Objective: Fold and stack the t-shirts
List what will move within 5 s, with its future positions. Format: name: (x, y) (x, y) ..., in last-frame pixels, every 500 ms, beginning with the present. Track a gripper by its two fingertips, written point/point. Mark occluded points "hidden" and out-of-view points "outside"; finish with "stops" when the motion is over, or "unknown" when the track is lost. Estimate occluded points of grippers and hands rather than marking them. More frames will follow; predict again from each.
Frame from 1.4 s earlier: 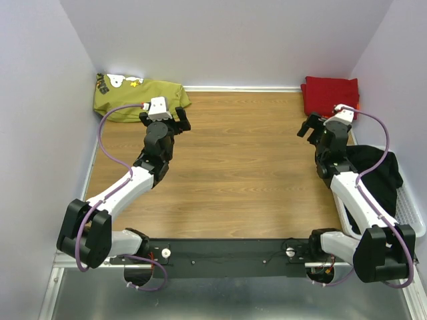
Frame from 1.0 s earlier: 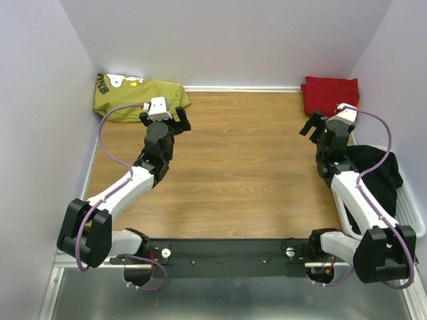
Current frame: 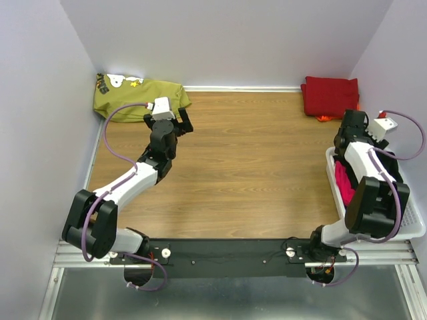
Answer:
black t-shirt with floral print: (371, 181) (369, 178) (367, 175) (364, 166) (359, 147) (361, 131) (326, 132) (281, 137) (240, 146) (235, 156) (236, 156)
white laundry basket: (375, 191) (374, 191) (373, 190) (370, 185) (365, 173) stops
crumpled pink-red t-shirt: (359, 190) (358, 189) (357, 189) (356, 185) (353, 177) stops
robot's left gripper: (164, 117)/(185, 114) (165, 117)/(187, 113) (165, 117)/(186, 113) (166, 117)/(186, 113) (167, 117)/(187, 113) (167, 117)/(187, 113) (167, 117)/(187, 113) (167, 117)/(187, 113) (167, 117)/(187, 114) (170, 129)/(190, 125) (195, 154)/(211, 155)
robot's right gripper: (366, 149)/(375, 159) (362, 158)/(374, 172) (369, 168)/(369, 168) (366, 138)/(366, 138) (382, 114)/(382, 114) (398, 97)/(398, 97) (369, 61)/(369, 61) (296, 65)/(296, 65) (227, 129)/(227, 129) (216, 155)/(226, 154) (234, 137)/(252, 137)

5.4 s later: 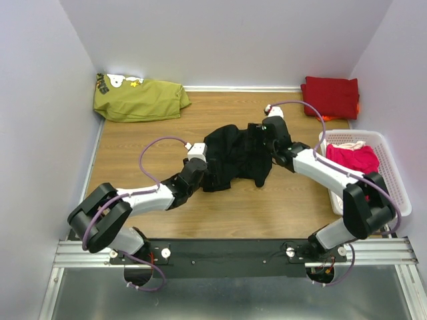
black t-shirt with floral print: (237, 156) (237, 155) (237, 154) (238, 150) (231, 135) (224, 122) (226, 115) (227, 132) (224, 164) (219, 162) (219, 150)
robot's left gripper: (204, 172)/(219, 173) (204, 179)/(212, 178) (205, 179)/(205, 179) (194, 146)/(194, 146) (157, 115)/(157, 115) (139, 76)/(139, 76) (118, 77)/(118, 77) (92, 83)/(92, 83) (156, 122)/(156, 122) (158, 113)/(158, 113) (150, 100)/(161, 94)
robot's right gripper: (246, 142)/(266, 142) (259, 169)/(269, 171) (263, 172)/(263, 172) (284, 142)/(284, 142) (313, 103)/(313, 103) (329, 80)/(329, 80) (344, 79)/(344, 79) (347, 80)/(347, 80) (284, 117)/(284, 117) (291, 115)/(291, 115) (281, 101)/(294, 105)

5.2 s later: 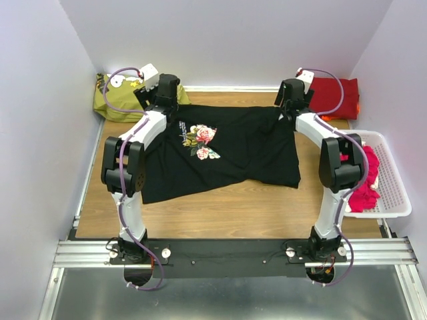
black t-shirt with floral print: (218, 149) (218, 149) (218, 149) (217, 148) (211, 142) stops
robot's left gripper: (143, 101)/(159, 91) (141, 114)/(157, 105) (164, 154)/(178, 148) (166, 160)/(178, 156) (166, 160)/(178, 155) (167, 160)/(179, 155) (168, 160)/(180, 156) (168, 160)/(180, 156) (168, 160)/(180, 156) (168, 160)/(180, 156) (166, 173)/(177, 167)
robot's right gripper: (283, 98)/(299, 103) (254, 121)/(269, 122) (260, 157)/(273, 160) (264, 154)/(264, 154) (260, 129)/(260, 129) (278, 128)/(293, 132) (295, 153)/(303, 156) (290, 153)/(298, 156) (286, 151)/(292, 154) (287, 150)/(287, 150) (294, 154)/(294, 154)

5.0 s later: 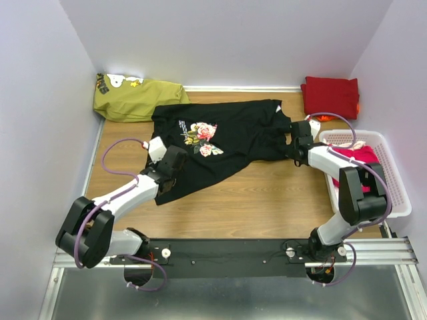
black t-shirt with floral print: (213, 142) (213, 142) (213, 142) (213, 142) (213, 142) (213, 143) (215, 143) (229, 135) (234, 119) (225, 127) (222, 131)
robot's left gripper: (167, 173)/(177, 167) (168, 198)/(177, 192) (157, 202)/(165, 195) (157, 200)/(166, 192) (161, 199)/(170, 192) (164, 199)/(171, 194) (171, 194)/(171, 194) (172, 155)/(172, 155) (136, 108)/(136, 108) (95, 80)/(95, 80) (117, 37)/(117, 37)
robot's right gripper: (294, 154)/(294, 154) (293, 155)/(293, 155) (293, 156)/(293, 156) (293, 156)/(293, 156) (294, 155)/(294, 155) (294, 155)/(294, 155) (296, 154)/(296, 154) (307, 135)/(307, 135) (341, 88)/(341, 88) (378, 77)/(378, 77) (351, 30)/(351, 30)

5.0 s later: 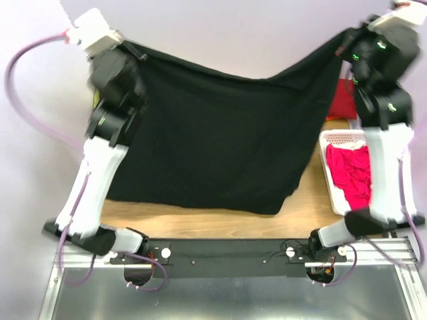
black t-shirt with floral print: (222, 131) (247, 80) (237, 99) (227, 141) (230, 93) (234, 69) (234, 103) (231, 142) (231, 141) (233, 142) (233, 145)
robot's left gripper: (118, 37)/(118, 37) (129, 11)/(129, 11) (54, 46)/(54, 46) (87, 32)/(87, 32) (142, 36)/(142, 36) (124, 5)/(124, 5) (160, 126)/(160, 126) (158, 170)/(158, 170) (157, 181)/(157, 181) (159, 184)/(159, 184) (160, 185)/(160, 185)
robot's right gripper: (351, 30)/(351, 30) (374, 8)/(374, 8) outside outside (330, 5)/(330, 5) outside (305, 131)/(305, 131) (308, 174)/(308, 174) (320, 177)/(320, 177) (332, 182)/(332, 182) (336, 193)/(336, 193)

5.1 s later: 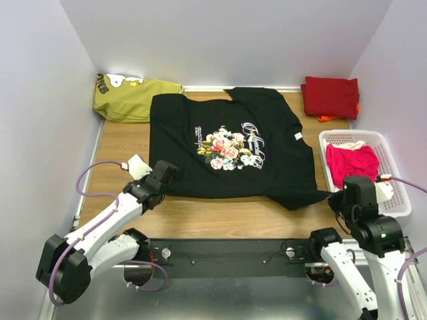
black t-shirt with floral print: (234, 146) (233, 145) (232, 141) (230, 136) (230, 134) (231, 131) (231, 131) (231, 131) (231, 131) (230, 131) (227, 132)
robot's left gripper: (160, 185)/(160, 185) (158, 184)/(158, 184) (155, 169)/(155, 169) (152, 160)/(152, 160) (157, 153)/(157, 153) (161, 145)/(161, 145) (159, 141)/(159, 141) (150, 139)/(161, 131) (153, 154)/(164, 146) (159, 158)/(167, 153) (154, 172)/(162, 166)
robot's right gripper: (332, 195)/(332, 195) (323, 182)/(323, 182) (314, 158)/(314, 158) (306, 147)/(306, 147) (305, 119)/(305, 119) (294, 122)/(294, 122) (286, 113)/(288, 113) (286, 119)/(300, 124) (284, 147)/(298, 152) (281, 159)/(294, 164) (282, 160)/(294, 165)

